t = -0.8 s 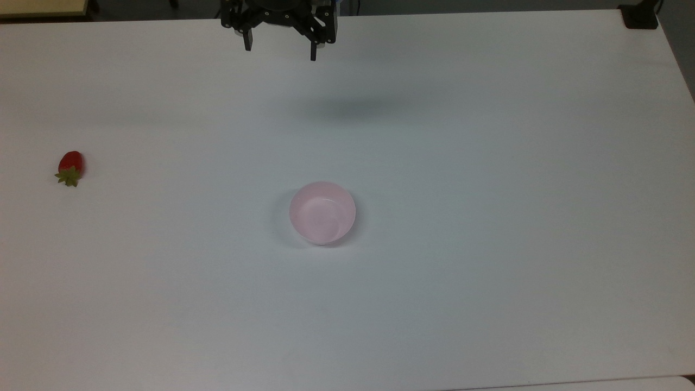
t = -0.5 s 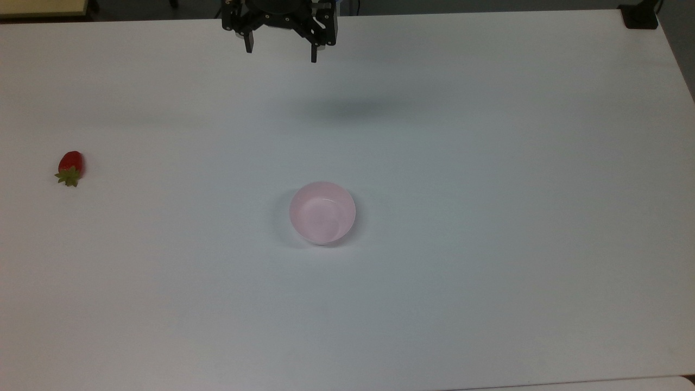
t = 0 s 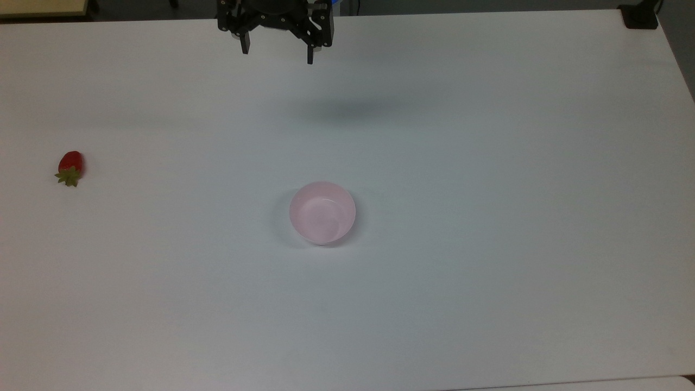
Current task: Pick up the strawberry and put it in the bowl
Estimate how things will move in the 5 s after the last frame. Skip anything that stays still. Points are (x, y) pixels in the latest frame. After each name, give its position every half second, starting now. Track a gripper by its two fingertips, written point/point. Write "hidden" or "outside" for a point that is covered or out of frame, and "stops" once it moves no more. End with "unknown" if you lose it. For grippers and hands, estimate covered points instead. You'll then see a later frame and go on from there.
red strawberry: (71, 167) (71, 167) (71, 167) (71, 167) (71, 167) (70, 170) (91, 181) (195, 200) (284, 205) (310, 206) (325, 208)
gripper: (248, 47)/(307, 54) (207, 62)/(267, 65) (137, 111)/(193, 110) (79, 142)/(130, 146) (57, 159)/(103, 165) (61, 164)/(101, 169) (70, 181)/(95, 183) (188, 200)/(213, 199) (279, 200)/(303, 199) (304, 196)/(327, 195) (311, 196)/(341, 195)

